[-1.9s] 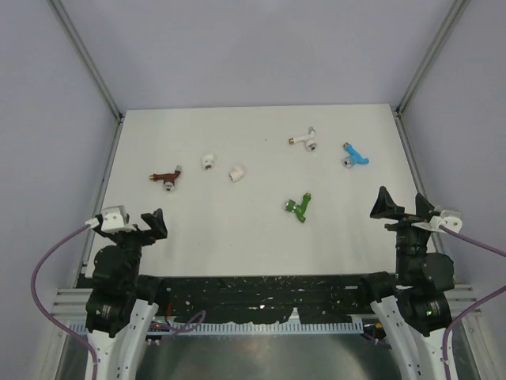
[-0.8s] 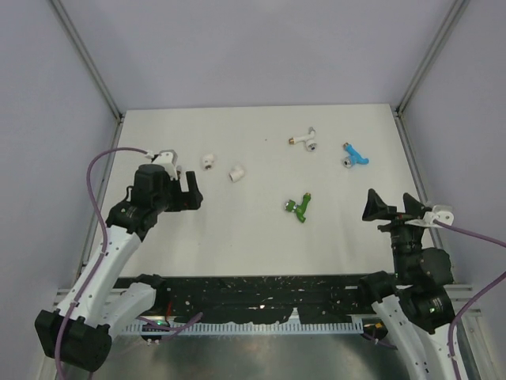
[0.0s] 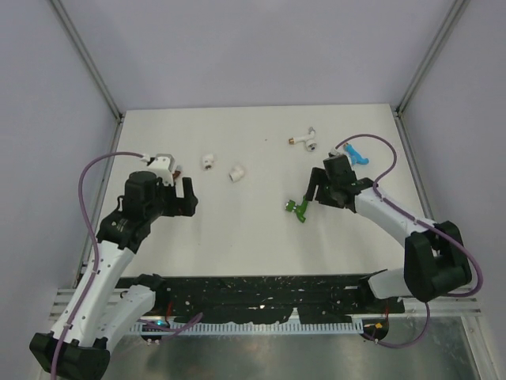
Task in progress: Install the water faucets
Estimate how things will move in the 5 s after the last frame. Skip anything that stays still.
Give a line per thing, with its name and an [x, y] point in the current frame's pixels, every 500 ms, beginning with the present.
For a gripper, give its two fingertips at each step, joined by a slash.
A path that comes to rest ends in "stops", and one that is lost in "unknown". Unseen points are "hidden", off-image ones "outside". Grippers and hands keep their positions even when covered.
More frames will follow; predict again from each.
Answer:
green faucet: [299, 207] [298, 207] [282, 203] [266, 204] [258, 206] [248, 207] [236, 198] [236, 192] [239, 195] [248, 207] [254, 214]
robot's left gripper: [168, 197]/[196, 199] [168, 198]/[196, 200] [193, 199]/[217, 204] [222, 207]/[241, 210] [243, 215]/[257, 216] [244, 219]/[250, 220] [229, 207]/[232, 209] [238, 202]/[238, 204] [240, 204]/[239, 207] [211, 196]/[222, 217] [230, 194]/[237, 226]
robot's right gripper: [307, 198]/[327, 203] [299, 199]/[308, 203] [288, 196]/[293, 197] [263, 191]/[267, 189] [252, 198]/[257, 195] [248, 205]/[268, 191] [247, 204]/[262, 189] [234, 207]/[239, 193] [235, 198]/[237, 194] [248, 209]/[251, 202] [254, 222]/[256, 212]

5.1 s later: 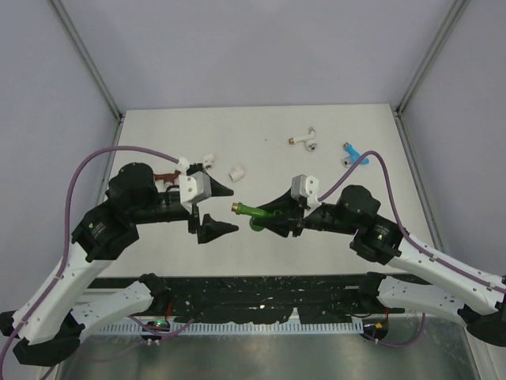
green faucet: [255, 215] [251, 197] [248, 200] [248, 201] [248, 204] [251, 197] [252, 195] [262, 179] [273, 170] [280, 168] [287, 165]
robot's left gripper: [233, 194]/[239, 227] [237, 188]/[239, 211] [239, 194]/[240, 203] [240, 194]/[241, 204] [241, 198]/[241, 208] [242, 190]/[243, 199] [244, 190]/[246, 200] [229, 156]/[246, 182] [211, 143]/[238, 152] [202, 147]/[227, 151] [200, 164]/[220, 164]
robot's right gripper: [253, 220]/[255, 209] [249, 201]/[251, 191] [244, 204]/[245, 194] [245, 205]/[246, 195] [247, 207]/[252, 176] [243, 210]/[243, 185] [243, 204]/[242, 194] [253, 185]/[256, 176] [274, 171]/[281, 164] [282, 167]/[290, 161] [282, 167]/[289, 161]

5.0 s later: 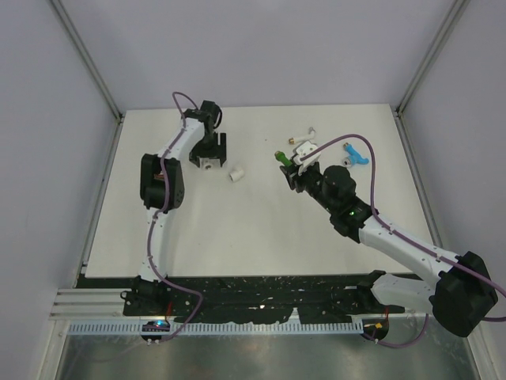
green faucet: [288, 165] [287, 165] [287, 166] [286, 166] [286, 167] [286, 167] [285, 167] [285, 167] [285, 168] [278, 173] [254, 189]
white pipe elbow fitting: [208, 162] [208, 180] [208, 200] [210, 215] [213, 213] [215, 211] [217, 209] [217, 210] [216, 209] [211, 193] [202, 173]
robot's left gripper: [200, 165]/[221, 165] [208, 167]/[213, 166] [198, 211]/[206, 209] [207, 221]/[220, 214] [224, 217]/[238, 208] [206, 202]/[226, 197] [202, 198]/[219, 198] [206, 203]/[221, 204] [212, 209]/[221, 209] [204, 186]/[214, 185] [193, 163]/[203, 162]
robot's right gripper: [282, 167]/[289, 161] [281, 168]/[289, 162] [280, 170]/[287, 163] [279, 169]/[287, 162] [279, 169]/[286, 162] [278, 170]/[286, 163] [278, 170]/[285, 163] [278, 170]/[285, 163] [278, 170]/[285, 163] [273, 175]/[279, 168] [251, 193]/[254, 182]

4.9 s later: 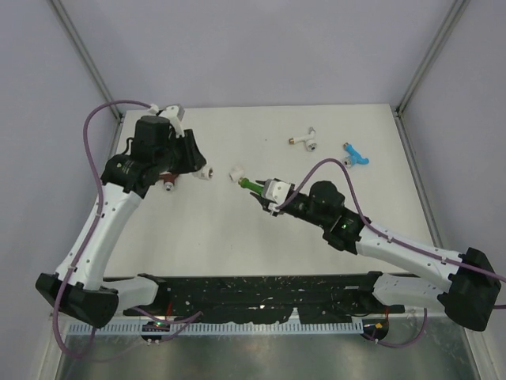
green faucet: [256, 188] [237, 197] [232, 198] [230, 196] [227, 195] [228, 193] [228, 193] [227, 192] [227, 194] stops
white pipe elbow fitting: [203, 172] [195, 181] [196, 185] [198, 188] stops
robot's left gripper: [194, 162]/[204, 161] [183, 168]/[194, 168] [185, 179]/[195, 179] [191, 179]/[201, 180] stops
robot's right gripper: [252, 191]/[256, 181] [233, 197]/[234, 186] [225, 201]/[223, 193] [220, 197]/[219, 189] [223, 194]/[222, 187] [224, 192]/[223, 185] [224, 192]/[222, 185] [223, 191]/[220, 185] [222, 193]/[221, 185] [221, 196]/[221, 187] [220, 199]/[220, 189]

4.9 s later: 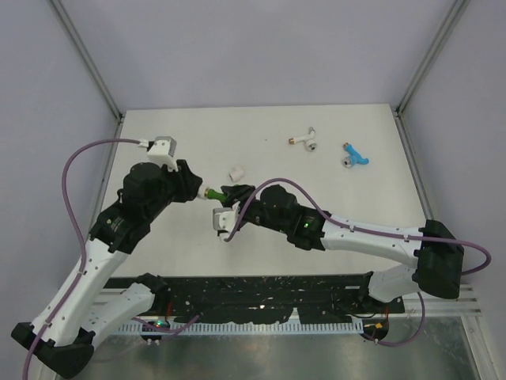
green faucet: [225, 197] [223, 197] [221, 196] [220, 196] [224, 196] [227, 198] [231, 193] [234, 190] [240, 188] stops
white pipe elbow fitting: [199, 192] [198, 190] [195, 188] [195, 188] [198, 186] [197, 185] [198, 184] [203, 184] [210, 184] [215, 184] [214, 184]
robot's left gripper: [191, 178]/[201, 179] [191, 174]/[201, 175] [189, 172]/[198, 173] [186, 170]/[195, 171] [191, 171]/[200, 172] [189, 173]/[198, 176] [190, 177]/[197, 180] [185, 176]/[200, 181] [184, 172]/[203, 169] [211, 187]/[223, 178] [214, 189]/[219, 176]
robot's right gripper: [220, 199]/[220, 189] [218, 200]/[220, 190] [214, 201]/[218, 191] [211, 201]/[216, 192] [216, 200]/[220, 192] [217, 201]/[221, 195] [221, 195]/[225, 189] [224, 193]/[228, 187] [233, 192]/[237, 182] stops

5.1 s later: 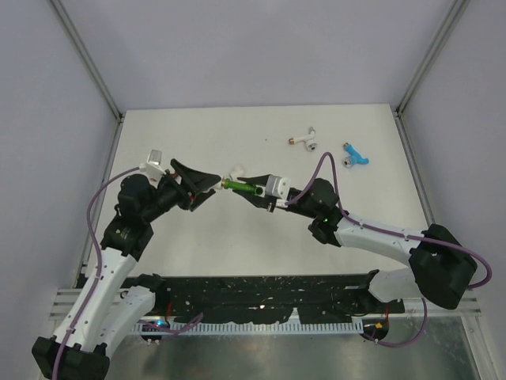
green faucet: [243, 187] [244, 187] [240, 183] [234, 179] [231, 176] [220, 173] [213, 178] [219, 192] [221, 194] [226, 198] [229, 181]
white pipe elbow fitting: [214, 184] [214, 181] [210, 173] [198, 172] [196, 170] [190, 169] [186, 169] [194, 179] [196, 180] [201, 176] [196, 174]
robot's left gripper: [213, 189]/[218, 176] [214, 181]/[215, 176] [211, 174]/[213, 172] [201, 165]/[206, 175] [201, 159]/[207, 169] [189, 168]/[196, 171] [183, 169]/[191, 167] [190, 180]/[198, 177] [193, 180]/[200, 178] [199, 174]/[204, 175] [200, 171]/[204, 175]
robot's right gripper: [233, 189]/[237, 179] [234, 189]/[237, 179] [230, 188]/[233, 178] [223, 180]/[222, 175] [223, 174]/[221, 172] [231, 177]/[238, 167] [235, 201]/[246, 176] [227, 207]/[235, 186] [222, 194]/[227, 183] [225, 199]/[229, 189] [234, 197]/[235, 188]

